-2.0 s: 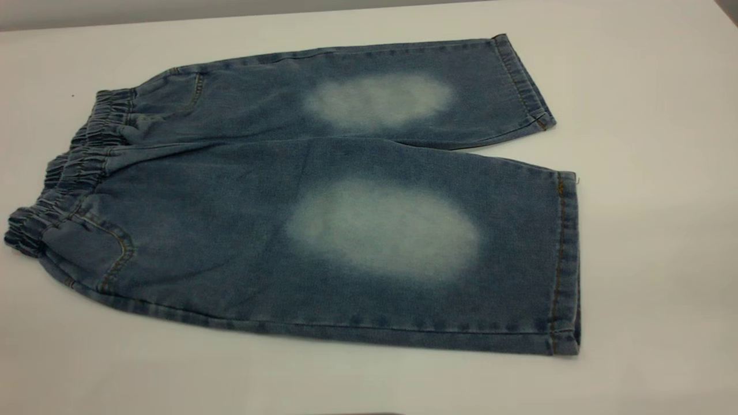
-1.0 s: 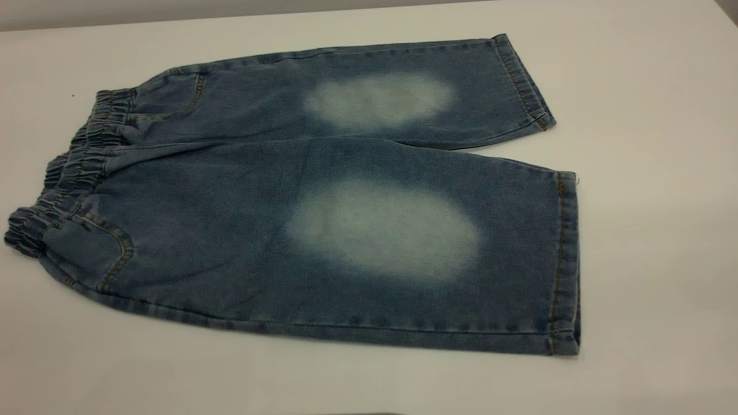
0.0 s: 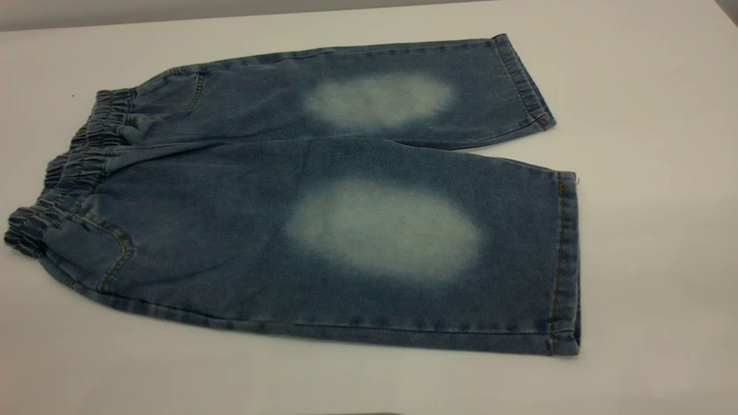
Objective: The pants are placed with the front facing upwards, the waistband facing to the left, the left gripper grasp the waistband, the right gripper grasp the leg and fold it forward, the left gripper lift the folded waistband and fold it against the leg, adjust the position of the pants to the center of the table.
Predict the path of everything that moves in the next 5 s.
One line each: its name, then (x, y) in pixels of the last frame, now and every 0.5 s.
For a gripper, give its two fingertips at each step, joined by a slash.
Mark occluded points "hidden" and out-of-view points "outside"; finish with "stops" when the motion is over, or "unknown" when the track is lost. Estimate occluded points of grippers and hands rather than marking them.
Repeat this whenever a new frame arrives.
robot's left gripper: outside outside outside outside outside outside/(23, 246) outside/(7, 215) outside/(40, 229) (29, 242)/(64, 234) (55, 209)/(61, 207) (24, 147)/(31, 146)

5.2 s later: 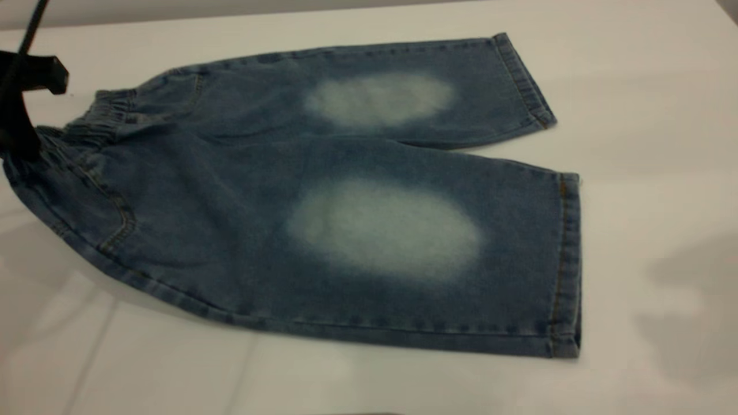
blue denim pants: (319, 190) (319, 190) (319, 190) (319, 190) (319, 190) (319, 189) (319, 165) (323, 136) (325, 114) (316, 91) (309, 85)
robot's left gripper: (23, 150)/(30, 149) (23, 151)/(30, 150) (23, 151)/(30, 150) (24, 150)/(30, 149) (24, 150)/(30, 149) (24, 150)/(30, 149) (24, 124)/(31, 123) (51, 64)/(57, 61) (52, 27)/(56, 22) (39, 11)/(42, 5) (45, 40)/(47, 34)
robot's right gripper: outside (610, 231)/(652, 212) (542, 312)/(583, 286) (543, 351)/(580, 324) (539, 358)/(575, 333) (552, 338)/(555, 336) (535, 232)/(538, 230) (587, 121)/(590, 120) (556, 9)/(560, 9) outside outside

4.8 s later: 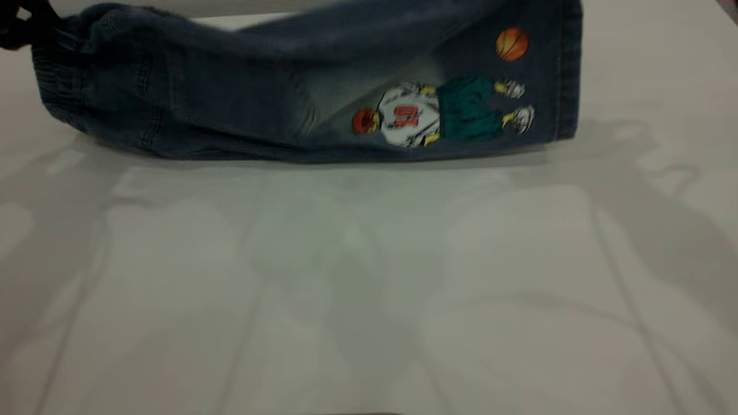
blue denim pants: (309, 84) (308, 86) (311, 88) (306, 95) stops
robot's left gripper: (40, 23)/(42, 17) (46, 43)/(48, 37) (74, 46)/(75, 38) (97, 35)/(106, 3) (139, 79)/(148, 46) (160, 78)/(172, 46) (162, 64)/(173, 32) (165, 65)/(176, 33) (131, 91)/(149, 63) (78, 60)/(111, 43) (64, 37)/(102, 30)
robot's right gripper: outside outside outside outside (523, 27)/(572, 24) (523, 34)/(570, 31) (523, 36)/(570, 33) (523, 40)/(570, 36) stops

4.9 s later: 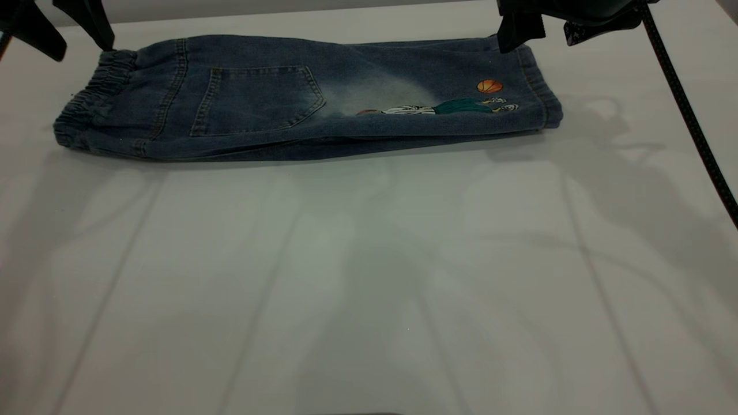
blue denim pants: (302, 98) (302, 98) (302, 98) (302, 98) (300, 98) (310, 97) (316, 95) (310, 94) (304, 92) (300, 90) (331, 88)
robot's left gripper: (68, 43)/(106, 36) (5, 6)/outside (4, 64)/(40, 57) (78, 92)/(107, 83) (75, 101)/(104, 97) (106, 109)/(125, 104) (123, 95)/(128, 94) outside outside outside outside
robot's right gripper: (523, 42)/(570, 38) (522, 46)/(569, 43) (519, 57)/(566, 56) (518, 64)/(565, 64) (517, 64)/(564, 65) (505, 61)/(552, 61) (373, 39)/(416, 30) (339, 117)/(380, 111) (279, 151)/(322, 141) (341, 11)/(386, 9) outside

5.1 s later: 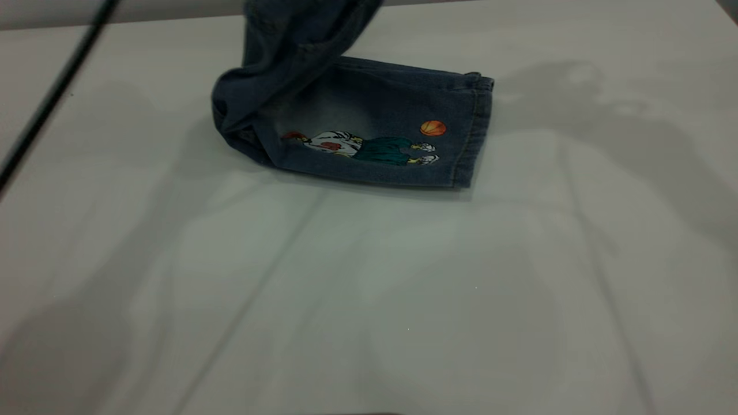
blue denim pants: (340, 88) (372, 102) (380, 116) (384, 123) (384, 124) (375, 134) stops
robot's left gripper: outside (439, 7)/(450, 9) outside/(425, 17) (363, 79)/(361, 112) (356, 117)/(369, 146) (325, 151)/(359, 167) (340, 85)/(377, 99) outside outside stops

